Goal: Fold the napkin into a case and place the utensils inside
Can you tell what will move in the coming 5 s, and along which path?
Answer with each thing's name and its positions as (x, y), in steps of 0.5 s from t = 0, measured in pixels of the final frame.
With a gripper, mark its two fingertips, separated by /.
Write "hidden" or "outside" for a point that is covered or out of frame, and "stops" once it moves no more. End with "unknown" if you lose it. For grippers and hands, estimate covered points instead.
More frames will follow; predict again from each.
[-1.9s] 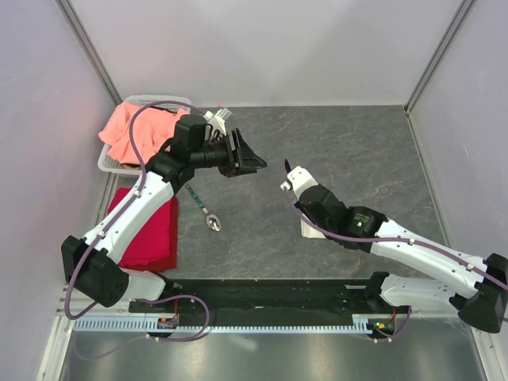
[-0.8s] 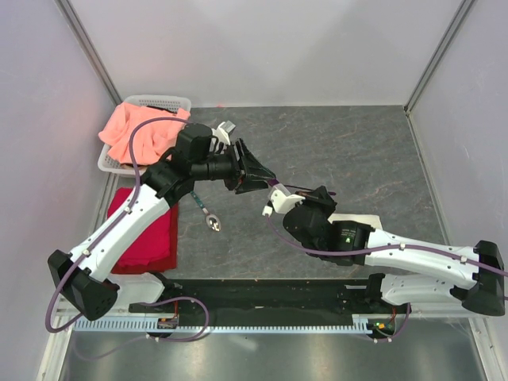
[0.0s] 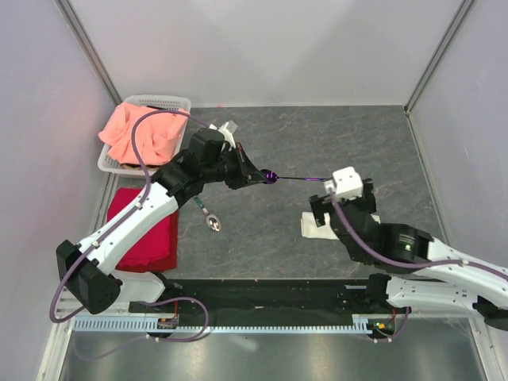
purple spoon: (298, 178) (315, 207) (315, 214) (312, 219) (313, 220) (317, 219) (322, 220) (328, 221) (334, 222) stops
robot's left gripper: (266, 179)/(266, 179) (287, 201)/(287, 201) (289, 211)/(289, 211) (288, 215)/(288, 215) (287, 217)/(287, 217) (292, 217)/(292, 217) (298, 218)/(298, 218) (307, 222)/(307, 222) (313, 221)/(313, 221) (318, 220)/(318, 220) (308, 219)/(324, 216)
robot's right gripper: (319, 198)/(351, 187) (350, 204)/(374, 210) (379, 217)/(379, 217) (377, 227)/(377, 227) (374, 230)/(374, 230) (373, 231)/(373, 231) stops

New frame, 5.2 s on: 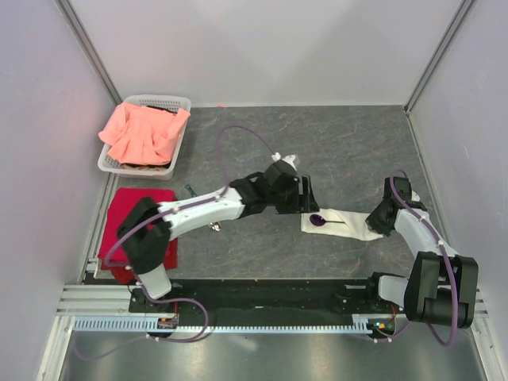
silver spoon with green handle: (203, 208) (203, 208) (228, 204) (254, 200) (271, 207) (282, 212) (291, 207) (292, 208) (294, 207) stops
robot's left gripper: (298, 210)/(317, 208) (198, 216)/(220, 206) (200, 223)/(216, 215) (239, 207)/(239, 207) (269, 220)/(269, 220) (274, 212)/(282, 215) (256, 220)/(261, 211) (267, 230)/(268, 218) (273, 222)/(273, 221) (271, 191)/(271, 191) (258, 192)/(258, 192)
robot's right gripper: (370, 228)/(370, 228) (366, 198)/(379, 205) (350, 197)/(366, 202) (307, 198)/(328, 199) (284, 190)/(295, 190) (280, 189)/(281, 189) (284, 192)/(284, 190) (285, 194)/(285, 191) (287, 195)/(288, 193) (301, 194)/(319, 190) (344, 197)/(368, 209)

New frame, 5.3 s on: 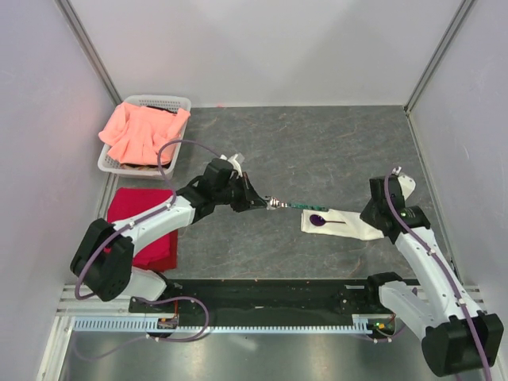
silver spoon with green handle: (297, 206) (307, 211) (311, 213) (313, 214) (316, 213) (324, 221) (326, 223) (330, 223) (335, 224) (341, 225) (342, 225)
robot's left gripper: (266, 204)/(266, 204) (280, 205)/(280, 205) (284, 206)/(284, 206) (286, 205)/(286, 205) (289, 206)/(289, 206) (298, 216)/(298, 216) (300, 222)/(300, 222) (307, 225)/(307, 225) (313, 224)/(313, 224) (317, 225)/(317, 225) (315, 227)/(320, 224)
robot's right gripper: (367, 216)/(367, 216) (370, 228)/(370, 228) (368, 232)/(368, 232) stops

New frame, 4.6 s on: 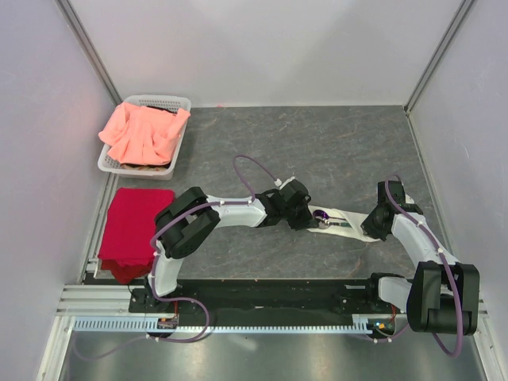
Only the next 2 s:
robot's left gripper: (318, 225)/(318, 225) (314, 227)/(320, 224) (308, 228)/(323, 222) (292, 224)/(307, 223) (263, 230)/(275, 234)
robot's right gripper: (366, 233)/(366, 233) (366, 233)/(366, 233) (369, 227)/(369, 227) (344, 200)/(344, 200) (296, 203)/(317, 201)

